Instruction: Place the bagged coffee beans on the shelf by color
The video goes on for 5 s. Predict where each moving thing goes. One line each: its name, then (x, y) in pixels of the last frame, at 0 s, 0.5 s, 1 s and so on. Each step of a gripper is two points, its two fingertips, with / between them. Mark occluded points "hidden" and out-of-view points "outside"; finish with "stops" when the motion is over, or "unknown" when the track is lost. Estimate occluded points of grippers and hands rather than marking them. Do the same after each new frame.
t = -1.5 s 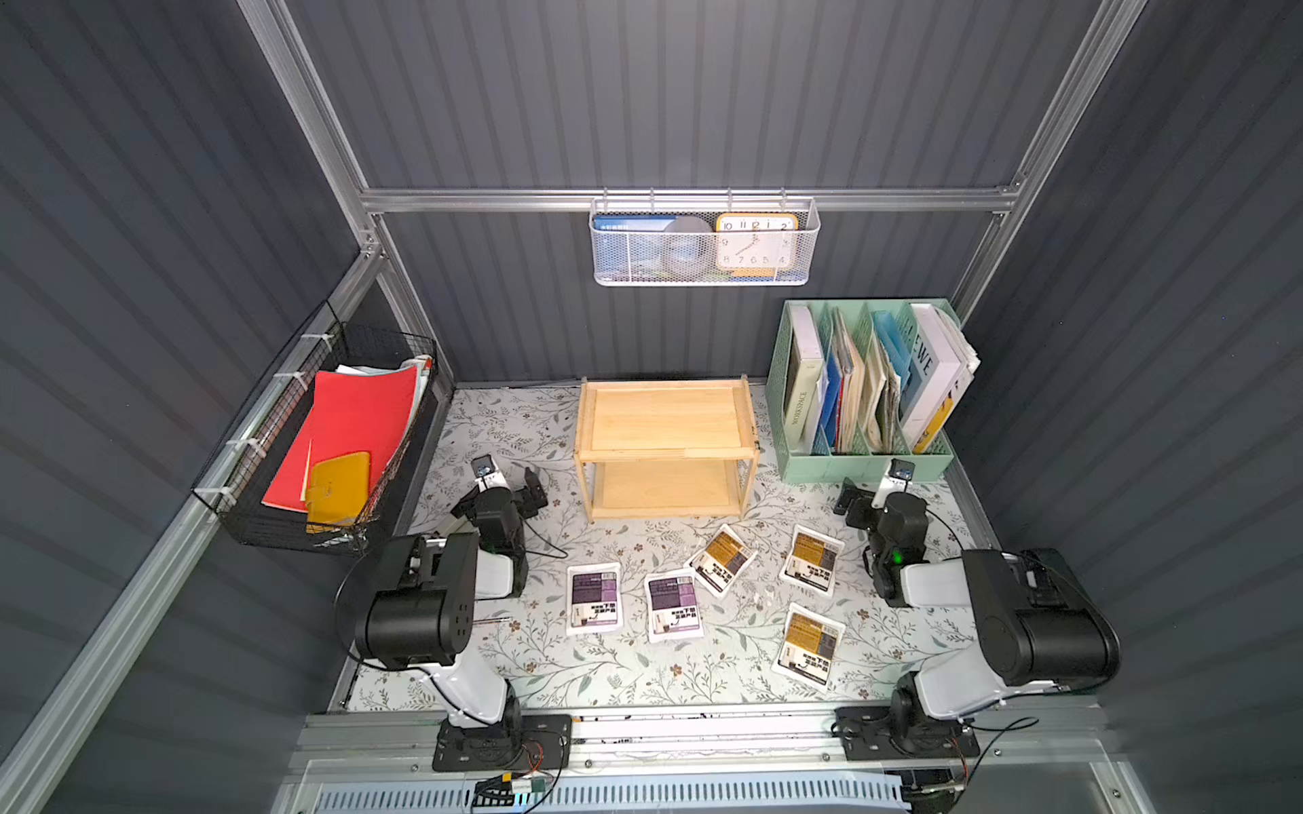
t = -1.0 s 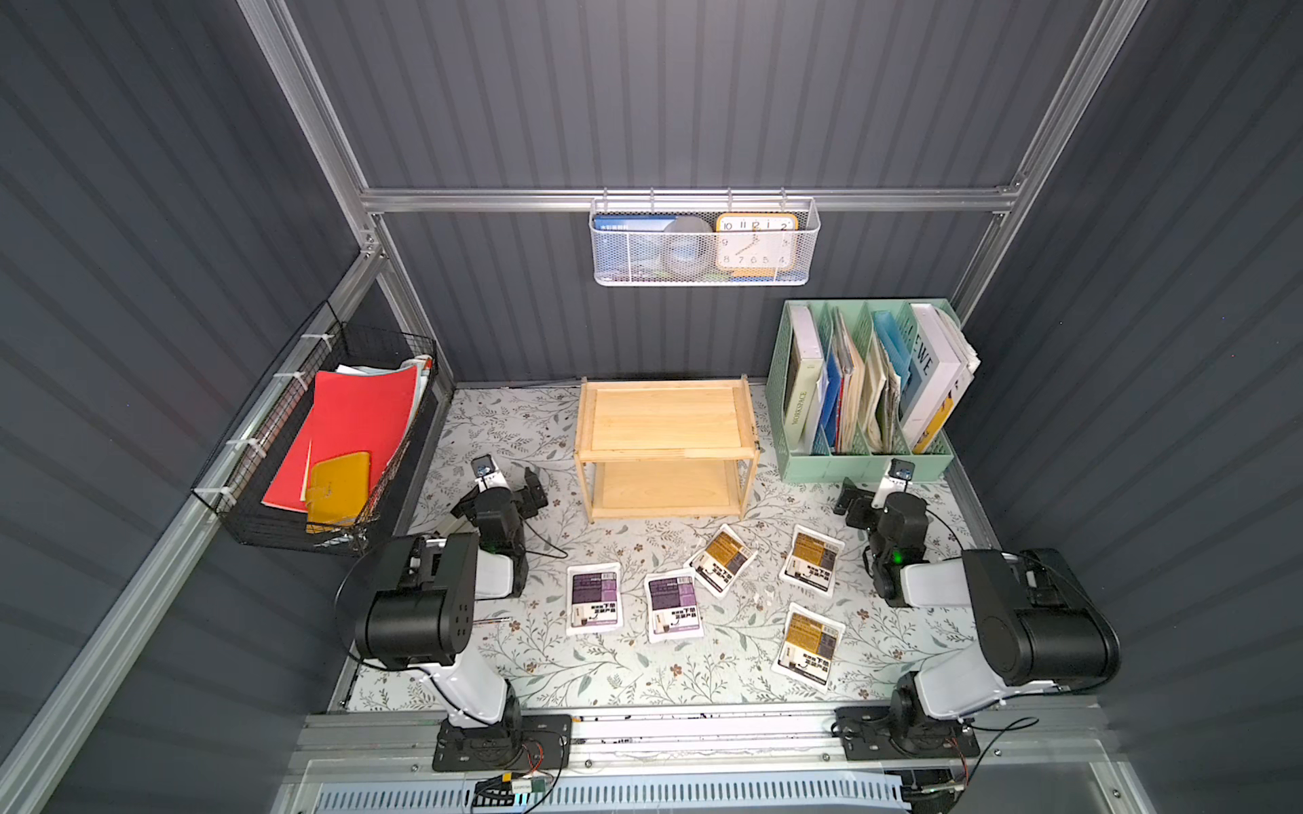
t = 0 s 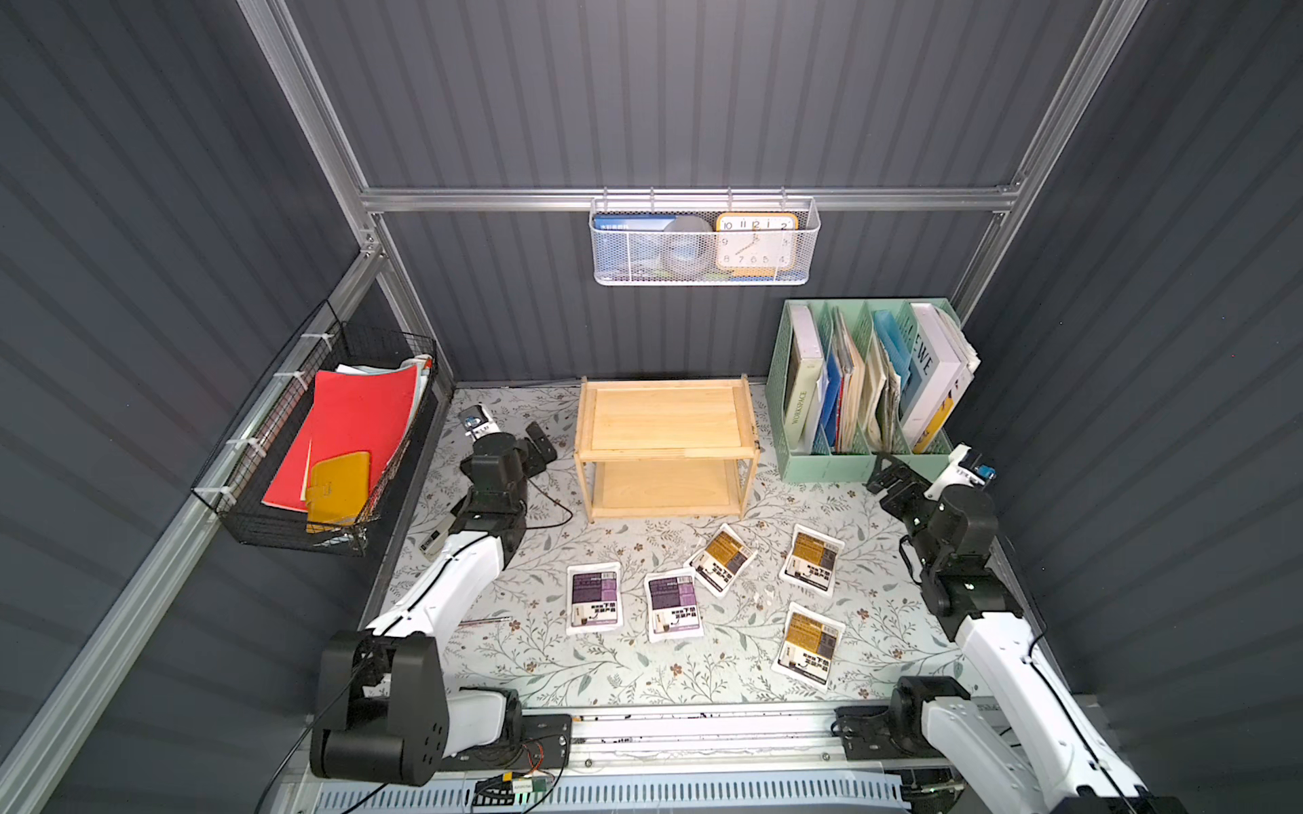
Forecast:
yellow coffee bag: (721, 560) (721, 560) (721, 560) (716, 557) (718, 555) (742, 554) (720, 518) (680, 450) (647, 421) (633, 420) (630, 420)
robot's left gripper: (488, 448)/(534, 427) (548, 509)/(593, 491) (527, 528)/(573, 504) (574, 525)/(616, 511) (587, 525)/(628, 513) (591, 496)/(634, 487) (591, 462)/(637, 455) (557, 421)/(608, 405) (525, 403)/(574, 382) (532, 406)/(579, 385) (537, 413)/(583, 392)
robot's right gripper: (882, 456)/(924, 479) (746, 552)/(776, 565) (727, 565)/(755, 583) (715, 552)/(734, 568) (728, 564)/(728, 564) (759, 561)/(759, 561) (737, 535)/(737, 535) (695, 455)/(695, 455) (662, 424)/(662, 424) (640, 419)/(652, 422) (647, 412)/(651, 412)

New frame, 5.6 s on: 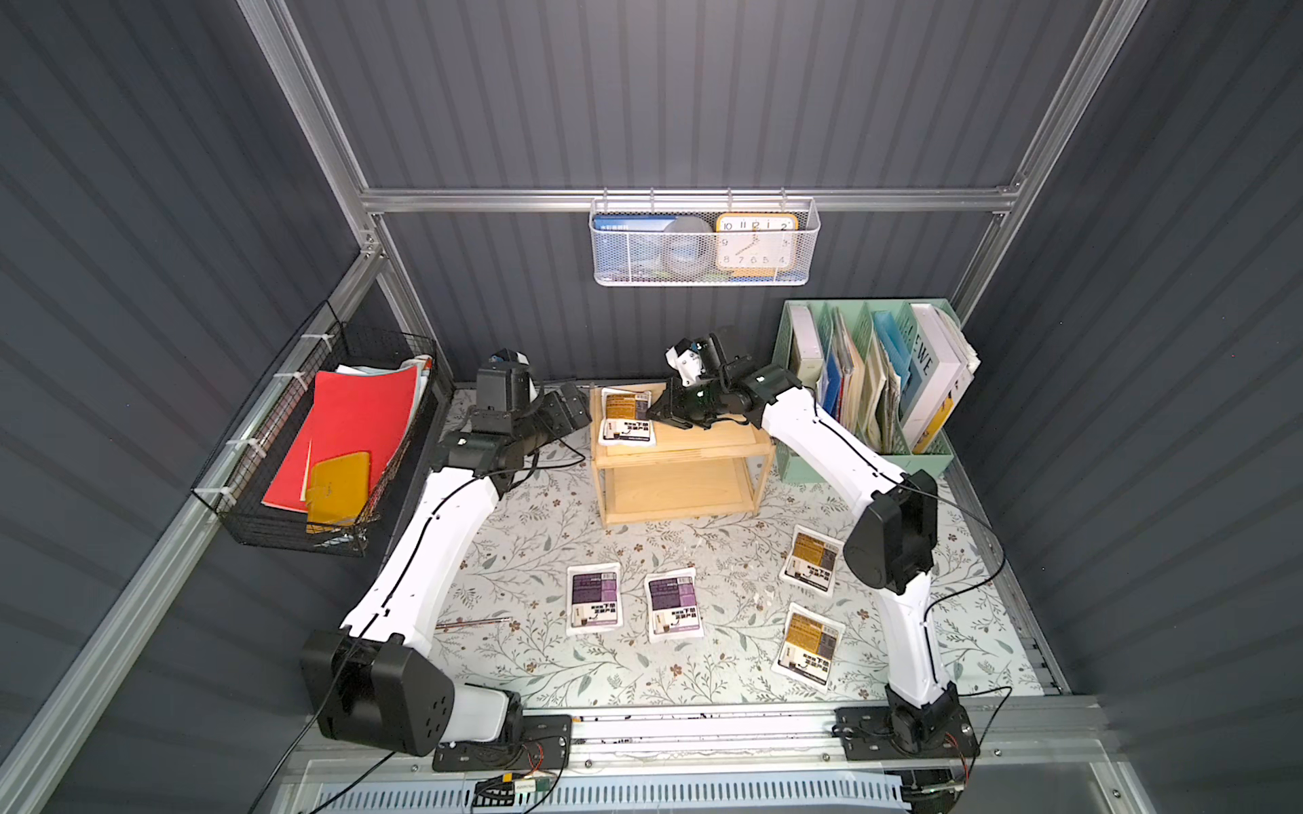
yellow coffee bag: (808, 645) (808, 645) (808, 645) (808, 645) (808, 645) (808, 645) (805, 643) (767, 617) (725, 588) stops
robot's left gripper: (539, 422)/(585, 401) (540, 425)/(586, 404) (538, 424)/(585, 406) (565, 450)/(615, 439) (613, 496)/(661, 490) (621, 495)/(669, 489) (622, 493)/(669, 488) (620, 500)/(667, 495) (621, 513)/(668, 508) (646, 510)/(693, 509) (651, 555)/(698, 561)
robot's right gripper: (648, 414)/(648, 414) (639, 404)/(649, 407) (654, 404)/(678, 411) (762, 492)/(783, 506) (798, 585)/(827, 605) (809, 637)/(842, 660) (793, 635)/(826, 657) (745, 597)/(776, 617) (729, 565)/(755, 585) (741, 584)/(766, 603) (730, 579)/(752, 596)

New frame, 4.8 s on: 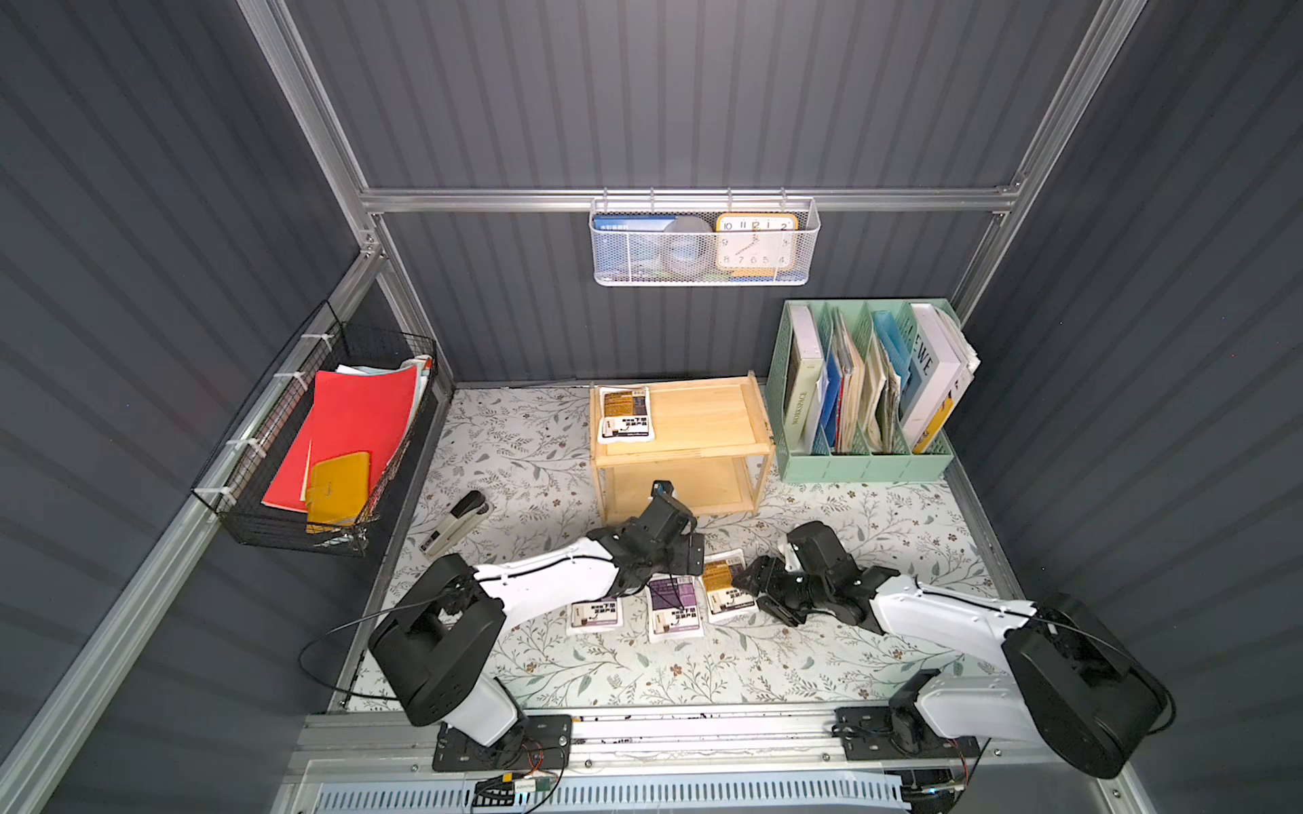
yellow coffee bag: (725, 586) (724, 585) (723, 584) (723, 584) (739, 576) (744, 543) (730, 487) (712, 451) (694, 416) (686, 413) (681, 413)
robot's left gripper: (652, 542)/(699, 545) (655, 558)/(701, 564) (654, 555)/(701, 563) (655, 557)/(701, 564) (664, 519)/(714, 522) (636, 460)/(690, 454) (563, 397)/(619, 381) (532, 394)/(582, 375) (539, 404)/(588, 386) stops
robot's right gripper: (732, 580)/(755, 598) (730, 579)/(751, 596) (727, 578)/(748, 595) (730, 588)/(736, 594) (751, 594)/(752, 595) (757, 555)/(758, 556) (739, 479)/(740, 480) (723, 417)/(724, 418) (699, 411)/(702, 413) (689, 405)/(707, 415) (686, 409)/(704, 416)

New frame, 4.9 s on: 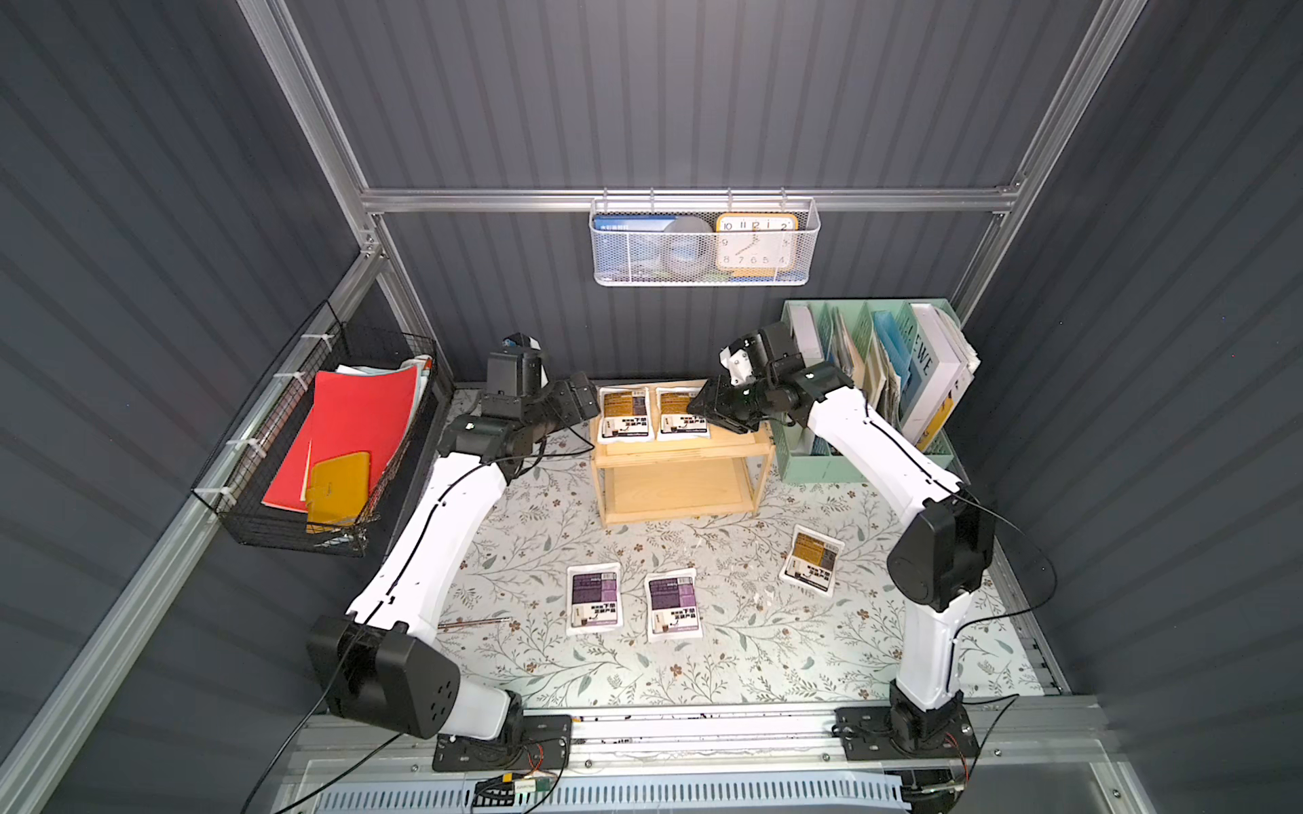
yellow coffee bag: (812, 560) (812, 560) (812, 560) (812, 560) (812, 560) (811, 560) (779, 560) (753, 563) (736, 566) stops
robot's left gripper: (545, 409)/(593, 392) (546, 411)/(594, 395) (543, 409)/(593, 394) (573, 445)/(625, 437) (629, 510)/(678, 509) (641, 514)/(691, 515) (648, 517)/(696, 518) (652, 525)/(701, 526) (666, 538)/(713, 545) (673, 547)/(720, 557) (667, 550)/(713, 561)
robot's right gripper: (687, 409)/(705, 416) (681, 409)/(700, 417) (695, 402)/(722, 411) (789, 478)/(813, 497) (829, 534)/(852, 559) (821, 541)/(847, 565) (779, 536)/(805, 552) (732, 552)/(759, 564) (746, 568)/(770, 585) (740, 569)/(761, 588) (732, 562)/(747, 580)

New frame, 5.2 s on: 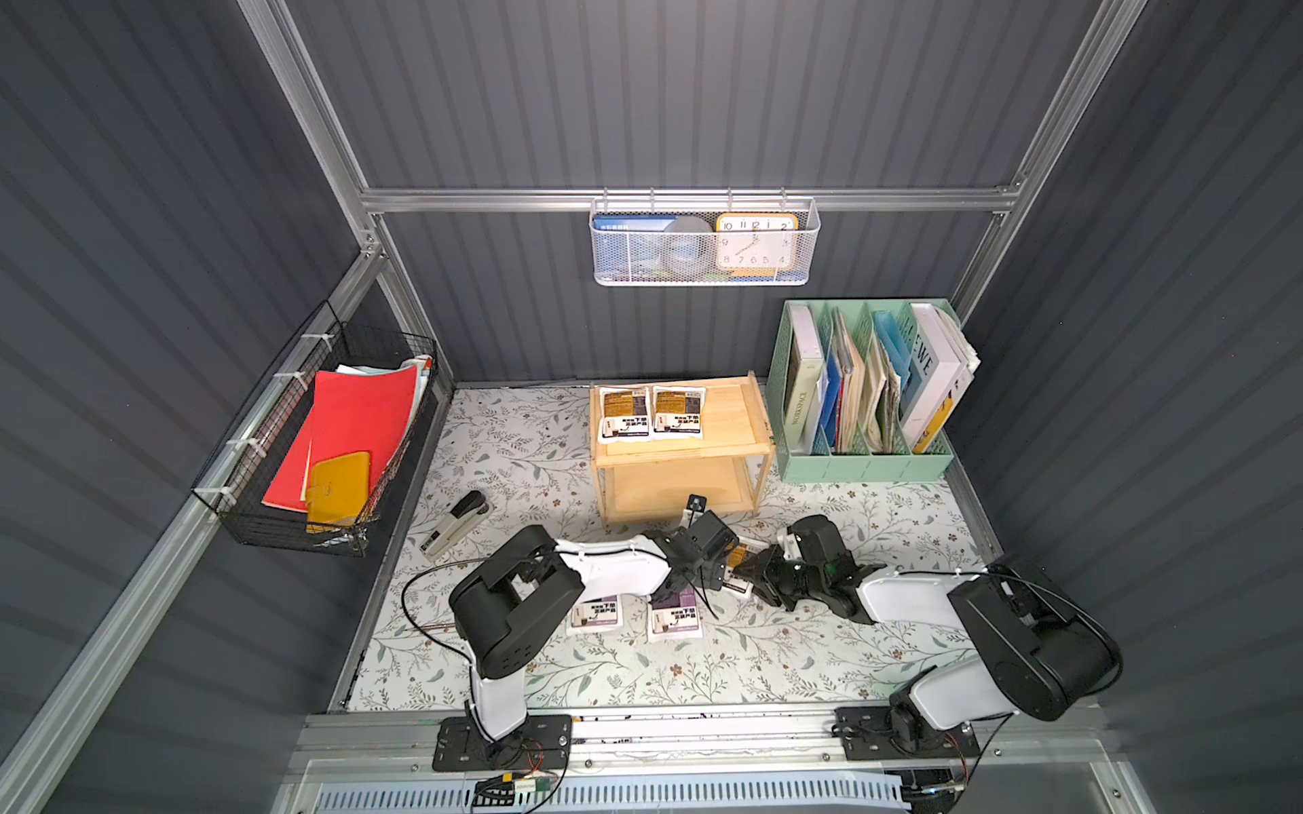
yellow coffee bag: (737, 568) (749, 575) (764, 569) (769, 528) (766, 433) (746, 401) (729, 405) stops
robot's left gripper: (667, 551)/(713, 561) (670, 540)/(719, 547) (669, 511)/(722, 513) (623, 438)/(680, 431) (555, 396)/(612, 384) (552, 398)/(608, 387) (555, 403)/(609, 393) (558, 406)/(612, 396) (559, 411)/(612, 402) (546, 422)/(601, 409) (548, 488)/(600, 478)
robot's right gripper: (734, 568)/(741, 578) (748, 582)/(749, 584) (767, 582)/(769, 583) (773, 548)/(775, 549) (770, 447)/(772, 448) (749, 412)/(751, 413) (733, 405)/(749, 413) (735, 396)/(755, 405) (729, 396)/(753, 406) (746, 386)/(776, 397) (680, 554)/(711, 552)

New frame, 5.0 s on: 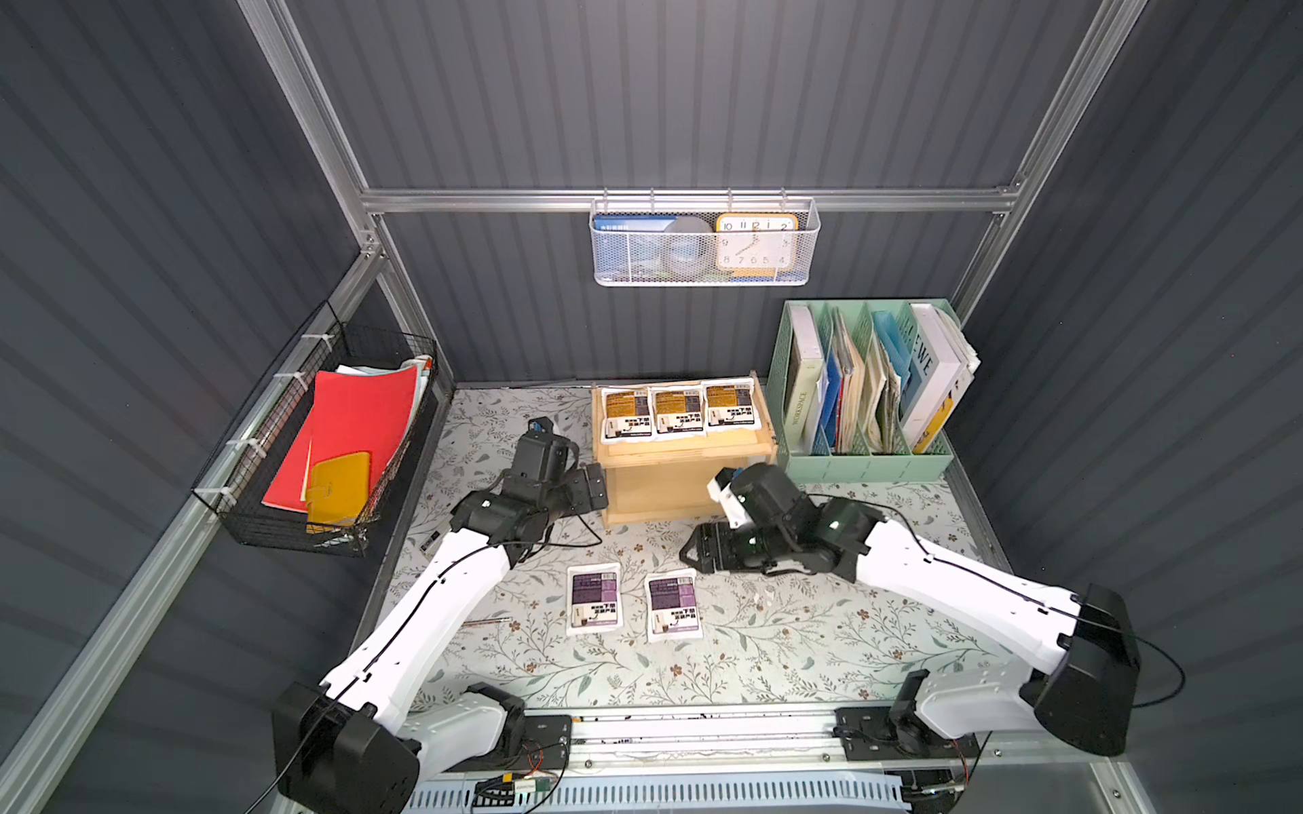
purple coffee bag: (674, 604) (674, 604) (680, 599) (702, 584) (711, 584) (711, 584) (711, 584) (711, 584) (716, 588) (715, 588) (706, 562)
robot's left gripper: (548, 488)/(600, 478) (576, 539)/(625, 528) (580, 540)/(627, 527) (597, 546)/(644, 537) (630, 560)/(678, 559) (644, 559)/(691, 562) (644, 563)/(691, 569) (643, 562)/(690, 568) (641, 557)/(689, 561) (616, 540)/(667, 533) (562, 545)/(613, 523)
robot's right gripper: (680, 554)/(711, 552) (637, 627)/(670, 620) (649, 613)/(681, 612) (701, 586)/(733, 591) (733, 610)/(761, 625) (725, 601)/(751, 620) (711, 590)/(733, 610) (701, 584)/(714, 600) (714, 602)/(715, 603) (715, 603)/(716, 604) (700, 569)/(701, 570)

